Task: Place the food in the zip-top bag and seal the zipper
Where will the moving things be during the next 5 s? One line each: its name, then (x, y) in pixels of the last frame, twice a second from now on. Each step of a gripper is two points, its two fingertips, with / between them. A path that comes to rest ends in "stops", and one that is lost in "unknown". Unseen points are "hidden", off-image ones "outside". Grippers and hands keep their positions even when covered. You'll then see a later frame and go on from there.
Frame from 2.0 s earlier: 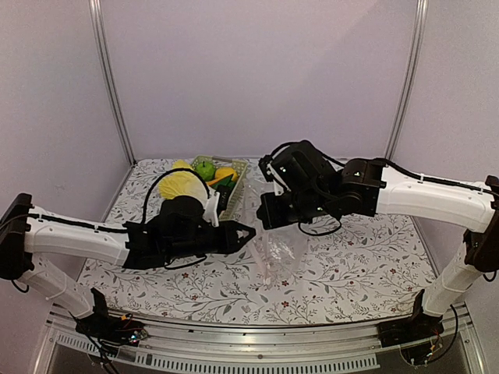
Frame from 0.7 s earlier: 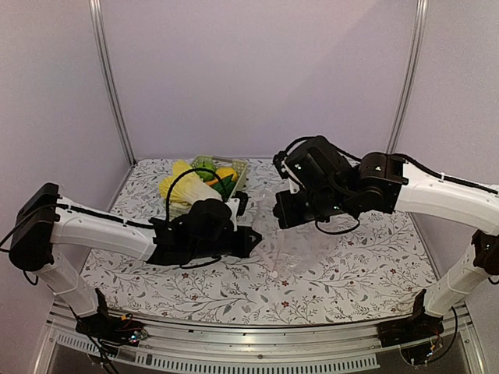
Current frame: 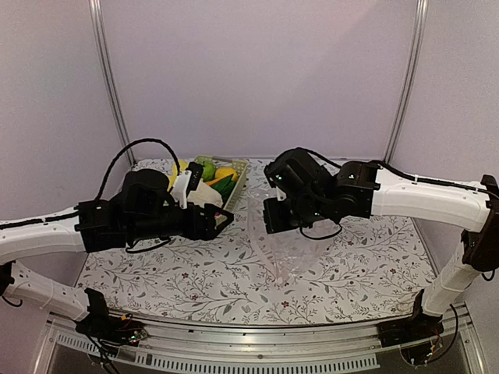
robot's left gripper: (210, 213)/(232, 216) (165, 182)/(187, 174) (171, 170)/(194, 168) (195, 163)/(212, 170) (186, 174)/(202, 183) (176, 184)/(193, 199) (181, 185)/(192, 200) (185, 190)/(190, 196) (178, 166)/(194, 176) (150, 181)/(170, 170) (168, 199)/(186, 180)

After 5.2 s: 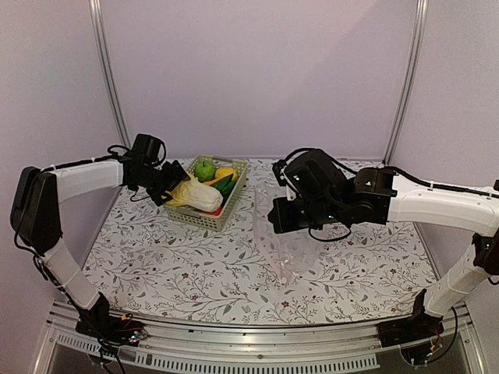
clear zip-top bag: (288, 234) (288, 231) (288, 228) (288, 224) (277, 218) (270, 216) (265, 215) (269, 216) (294, 221) stops
yellow and white napa cabbage: (192, 193) (193, 176) (194, 154) (196, 131) (229, 162) (243, 175) (248, 177) (251, 179) (253, 179) (257, 181) (261, 184)
robot's left gripper: (172, 197)/(189, 178) (180, 192)/(190, 182) (178, 170)/(180, 167) (184, 122)/(185, 121) (221, 150)/(222, 153) (235, 165)/(237, 168) (226, 164)/(228, 167) (243, 177)/(246, 180) (248, 184)/(250, 187) (258, 183)/(261, 185) (249, 170)/(252, 172)
robot's right gripper: (270, 217)/(271, 217) (270, 217)/(270, 217) (272, 215)/(272, 215) (276, 206)/(276, 206) (265, 199)/(265, 199) (262, 192)/(263, 192) (262, 194)/(262, 194) (272, 190)/(272, 190) (275, 178)/(275, 178) (280, 176)/(280, 176) (284, 182)/(284, 182)

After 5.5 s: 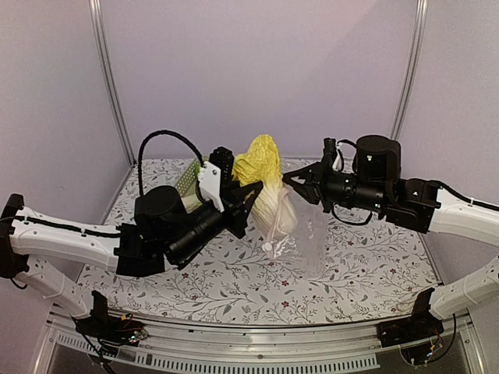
clear zip-top bag: (296, 223) (300, 220) (304, 226) (307, 233) (322, 239) (324, 237) (320, 225) (316, 236) (311, 247) stops
yellow and white napa cabbage: (265, 185) (275, 195) (282, 202) (285, 211) (293, 220) (293, 215) (281, 216) (272, 227) (263, 239) (263, 245) (263, 248)
robot's left gripper: (258, 182)/(261, 184) (269, 187)/(272, 188) (278, 199)/(281, 201) (281, 196)/(283, 197) (288, 205)/(289, 206) (282, 198)/(291, 202) (247, 196)/(258, 202) (212, 235)/(232, 241) (213, 237)/(236, 237) (232, 234)/(253, 233) (247, 235)/(248, 235)
robot's right gripper: (283, 178)/(284, 178) (285, 173)/(285, 173) (289, 173)/(289, 173) (282, 172)/(282, 172) (279, 182)/(279, 182) (286, 182)/(286, 182) (284, 191)/(284, 191) (271, 206)/(271, 206) (263, 214)/(263, 214) stops

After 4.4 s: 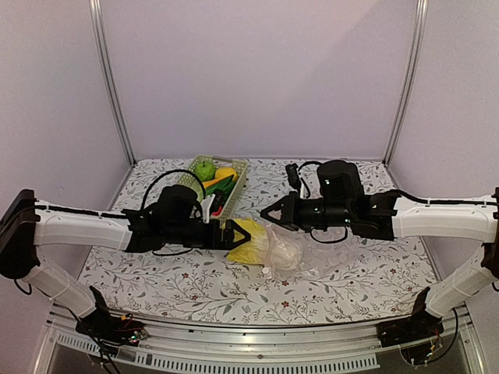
clear zip-top bag: (310, 249) (311, 249) (303, 241) (296, 231) (282, 221) (279, 212) (290, 213) (297, 224) (298, 241) (299, 250) (302, 250)
yellow and white napa cabbage: (263, 245) (263, 247) (254, 236) (252, 226) (246, 214) (245, 211) (264, 222) (265, 230) (262, 245) (262, 255) (267, 260)
robot's left gripper: (228, 238)/(249, 237) (246, 236)/(250, 235) (243, 217)/(243, 217) (248, 212)/(248, 212) (249, 201)/(249, 201) (249, 197)/(249, 197) (265, 211)/(265, 211) (269, 216)/(271, 217) (259, 225)/(262, 226) (257, 240)/(257, 240) (255, 242)/(255, 242)
robot's right gripper: (262, 214)/(262, 214) (262, 217)/(262, 217) (261, 215)/(261, 215) (255, 203)/(255, 203) (252, 197)/(253, 197) (252, 193)/(253, 193) (251, 191)/(251, 191) (250, 197)/(250, 197) (254, 213)/(254, 213) (253, 230)/(272, 233) (276, 263)/(299, 255)

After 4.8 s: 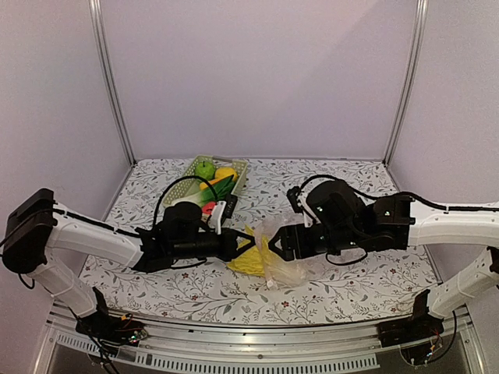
clear zip-top bag: (302, 251) (302, 250) (302, 249) (303, 249) (299, 268) (295, 287) (291, 289) (287, 292) (262, 270) (249, 264) (251, 271)
yellow and white napa cabbage: (266, 259) (268, 260) (268, 260) (268, 260) (259, 261) (251, 263) (253, 264) (254, 265) (244, 249) (239, 248) (241, 256)
robot's left gripper: (255, 240)/(255, 240) (256, 242)/(256, 242) (256, 242)/(256, 242) (258, 240)/(258, 240) (256, 236)/(256, 236) (264, 240)/(264, 240) (273, 245)/(274, 245) (217, 194)/(229, 196) (184, 210)/(196, 207) (194, 223)/(205, 217) (206, 232)/(214, 229)
robot's right gripper: (270, 246)/(293, 241) (268, 281)/(289, 272) (264, 286)/(284, 276) (277, 282)/(283, 279) (265, 280)/(269, 278) (244, 271)/(247, 268) (248, 269)/(250, 266) (253, 261)/(255, 259) (241, 218)/(243, 216) (249, 257)/(251, 255) (247, 253)/(249, 252)

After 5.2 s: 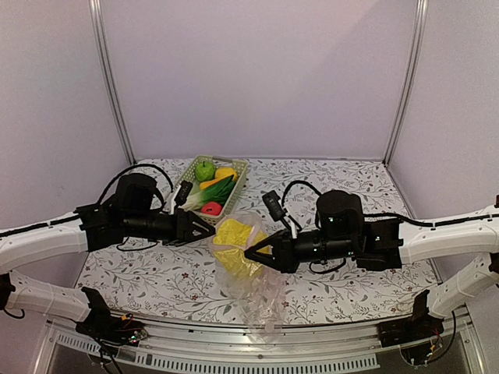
clear zip-top bag: (251, 271) (251, 271) (251, 270) (248, 265) (248, 265) (248, 265) (248, 265) (246, 216) (261, 209) (263, 224) (263, 227)
yellow and white napa cabbage: (241, 256) (241, 256) (242, 254) (242, 250) (242, 250) (242, 250) (242, 250) (247, 220) (266, 226) (266, 242) (265, 246)
robot's left gripper: (208, 234)/(215, 231) (215, 234)/(216, 233) (215, 228)/(215, 228) (213, 223)/(213, 223) (214, 223)/(214, 223) (214, 223)/(214, 223) (214, 223)/(214, 223) (232, 166)/(232, 166) (240, 156)/(240, 156) (243, 176)/(243, 176) (239, 178)/(247, 176)
robot's right gripper: (247, 253)/(249, 252) (247, 254)/(249, 252) (248, 256)/(257, 249) (269, 213)/(291, 209) (260, 211)/(277, 211) (248, 211)/(263, 213) (246, 212)/(257, 213) (250, 175)/(251, 175) (275, 171)/(276, 171) (277, 191)/(277, 191) (278, 197)/(278, 197)

